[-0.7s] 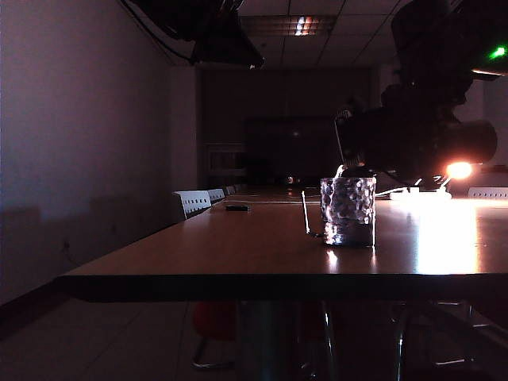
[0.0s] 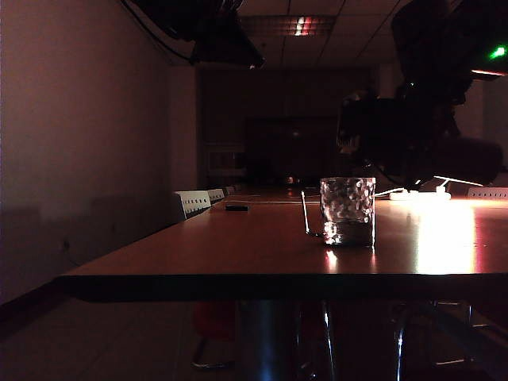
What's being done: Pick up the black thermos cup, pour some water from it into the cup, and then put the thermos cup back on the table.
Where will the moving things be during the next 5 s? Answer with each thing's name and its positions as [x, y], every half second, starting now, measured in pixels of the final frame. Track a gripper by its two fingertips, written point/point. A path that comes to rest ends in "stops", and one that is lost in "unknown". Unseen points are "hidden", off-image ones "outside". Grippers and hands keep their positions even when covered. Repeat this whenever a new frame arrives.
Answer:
black thermos cup: [421, 147] [446, 131] [460, 120] [456, 133] [458, 146] [464, 158] [460, 173] stops
robot's left gripper: [263, 62]/[264, 61] [263, 60]/[263, 59] [263, 57]/[263, 56] [263, 57]/[263, 56] [262, 57]/[263, 56] [265, 56]/[266, 55] [265, 55]/[266, 55] [266, 55]/[267, 54] [266, 55]/[267, 54] [261, 31]/[262, 30] outside
robot's right gripper: [398, 170]/[404, 134] [412, 157]/[432, 124] [437, 106]/[473, 79] [434, 126]/[476, 113] [433, 134]/[472, 132] [433, 150]/[470, 151] [433, 162]/[470, 163] [428, 164]/[478, 164] [433, 158]/[484, 158] [467, 133]/outside outside

